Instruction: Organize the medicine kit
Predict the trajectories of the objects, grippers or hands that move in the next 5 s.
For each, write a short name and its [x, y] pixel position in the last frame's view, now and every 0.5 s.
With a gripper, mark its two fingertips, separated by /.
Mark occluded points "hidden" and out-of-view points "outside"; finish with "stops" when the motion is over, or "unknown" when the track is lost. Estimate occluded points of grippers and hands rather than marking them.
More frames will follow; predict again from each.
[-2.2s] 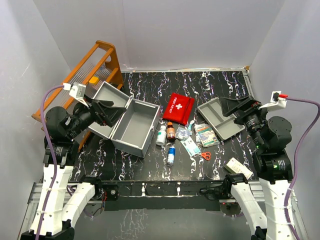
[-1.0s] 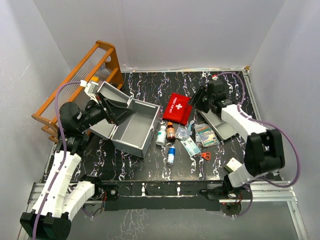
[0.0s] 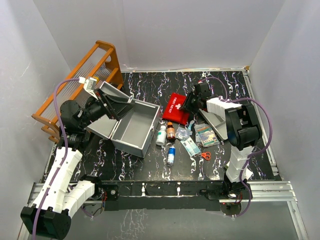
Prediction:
red first aid pouch: [178, 109] [177, 107] [184, 103] [192, 112] [188, 123] [177, 133] [172, 141] [172, 143] [169, 128] [166, 112] [166, 109]
robot's left gripper: [128, 99]/[135, 104] [127, 100]/[135, 105] [127, 101]/[136, 104] [143, 103]/[151, 104] [160, 92]/[171, 92] [169, 103]/[176, 103] [174, 119]/[181, 121] [177, 123]/[178, 123] [178, 112]/[178, 113] [171, 101]/[172, 102] [169, 97]/[169, 98]
robot's right gripper: [180, 109]/[184, 111] [181, 108]/[182, 108] [186, 100]/[187, 101] [195, 109]/[196, 109] [191, 120]/[192, 120] [179, 132]/[180, 131] [176, 139]/[176, 139] [176, 140]/[176, 139] [177, 139]/[183, 130] [183, 110]/[195, 114] [179, 104]/[188, 105]

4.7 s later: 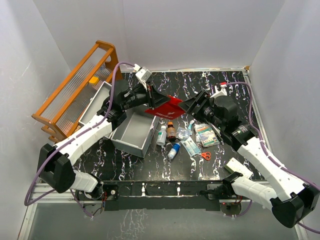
red first aid pouch: [166, 107] [165, 110] [168, 119] [168, 123] [171, 122] [174, 123] [177, 122] [177, 122] [178, 126] [173, 116] [167, 108]
robot's left gripper: [170, 98]/[171, 98] [168, 102]/[169, 103] [167, 109]/[168, 110] [160, 95]/[167, 111] [175, 111]/[176, 126] [177, 114]/[178, 123] [176, 112]/[177, 119] [176, 117]/[176, 117] [175, 119]/[175, 120] [171, 112]/[172, 113] [162, 106]/[163, 106]
robot's right gripper: [179, 104]/[187, 109] [179, 115]/[188, 108] [182, 123]/[183, 121] [183, 123]/[184, 122] [185, 119]/[186, 118] [187, 119]/[188, 118] [189, 118]/[190, 117] [188, 120]/[190, 118] [194, 123]/[205, 111] [197, 110]/[211, 108] [197, 106]/[210, 110]

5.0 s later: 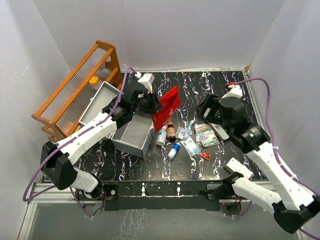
red first aid pouch: [166, 109] [165, 110] [165, 109] [166, 110] [166, 110] [168, 110] [172, 109] [176, 109] [177, 109] [176, 109] [175, 112]
small clear bag with white roll: [183, 133] [183, 133] [183, 133] [183, 133] [183, 132] [188, 122] [188, 107] [180, 100] [179, 100] [181, 105] [179, 110]
robot's left gripper: [162, 106]/[163, 106] [160, 109]/[161, 109] [161, 108]/[161, 108] [162, 109]/[163, 109] [162, 109]/[163, 109] [163, 110]/[164, 110] [169, 107]/[170, 107] [174, 107]/[174, 107] [175, 107]/[176, 107] [175, 109]/[176, 109] [173, 110]/[174, 110]
robot's right gripper: [196, 107]/[209, 111] [188, 135]/[196, 139] [185, 137]/[192, 140] [186, 133]/[191, 136] [187, 132]/[188, 133] [195, 124]/[196, 124] [193, 107]/[193, 108] [182, 98]/[183, 98] [182, 101]/[183, 102] [182, 107]/[183, 108] [187, 111]/[188, 112]

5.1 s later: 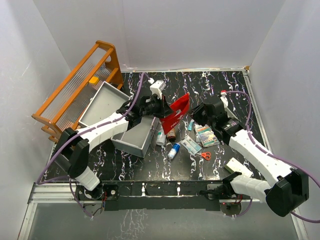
red first aid pouch: [175, 113] [176, 113] [177, 112] [177, 113] [175, 113] [171, 111] [167, 108] [166, 109] [169, 111] [175, 112] [174, 115]
small clear bag with white roll: [178, 112] [178, 112] [178, 113] [177, 115] [176, 115] [172, 112] [168, 110] [167, 111] [170, 113] [176, 114] [175, 116]
robot's left gripper: [173, 111]/[173, 111] [173, 111]/[174, 111] [174, 110]/[175, 110] [172, 109]/[178, 110] [174, 112]/[178, 113] [170, 110]/[171, 110] [164, 105]/[165, 105] [164, 109]/[165, 109] [168, 111]/[168, 111] [174, 109]/[174, 109] [172, 114]/[173, 114]
robot's right gripper: [188, 112]/[190, 113] [186, 111]/[191, 114] [182, 110]/[186, 112] [183, 110]/[184, 110] [180, 109]/[181, 110] [178, 108]/[180, 108] [181, 106]/[192, 109] [198, 129]/[209, 133] [201, 139]/[211, 140] [203, 140]/[207, 140] [202, 138]/[204, 138]

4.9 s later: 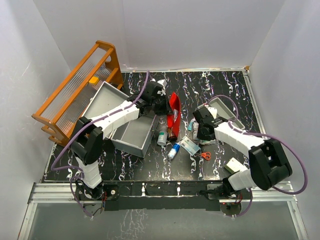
packet of adhesive bandages: [206, 133] [204, 127] [194, 110] [181, 103] [176, 103] [179, 106] [180, 111] [182, 114] [181, 116] [181, 116] [180, 118]
robot's right gripper: [202, 138]/[204, 138] [205, 134]/[206, 134] [190, 117]/[191, 117] [178, 104]/[178, 105] [175, 106]/[176, 107] [179, 112]/[180, 113] [181, 116]/[182, 117] [183, 118]/[184, 119] [180, 114]/[184, 117] [183, 112]/[185, 113] [179, 116]/[180, 116]

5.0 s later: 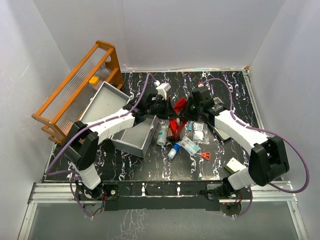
red first aid pouch: [178, 118] [179, 118] [179, 118] [179, 118] [178, 115] [177, 111] [173, 111] [167, 108] stops
packet of adhesive bandages: [179, 119] [181, 118] [181, 119] [181, 119] [179, 117] [178, 113] [174, 113] [168, 111] stops
clear bag of white wipes: [201, 133] [201, 133] [201, 133] [201, 133] [201, 133] [201, 133] [201, 133] [201, 133] [200, 133] [200, 129] [199, 120]
robot's left gripper: [178, 116]/[178, 116] [178, 116]/[178, 116] [178, 116]/[178, 116] [178, 116]/[178, 116] [176, 114]/[176, 114] [174, 110]/[175, 110] [170, 111]/[171, 111] [165, 108]/[166, 108] [164, 107]/[164, 107] [164, 107]/[164, 107] [167, 107]/[167, 107]
robot's right gripper: [179, 116]/[180, 116] [181, 112]/[184, 113] [181, 120]/[182, 121] [185, 114]/[186, 114] [195, 109]/[201, 111] [200, 131]/[207, 135] [196, 133]/[203, 135] [194, 131]/[201, 131] [196, 130]/[198, 130] [196, 128]/[198, 129] [199, 114]/[200, 115]

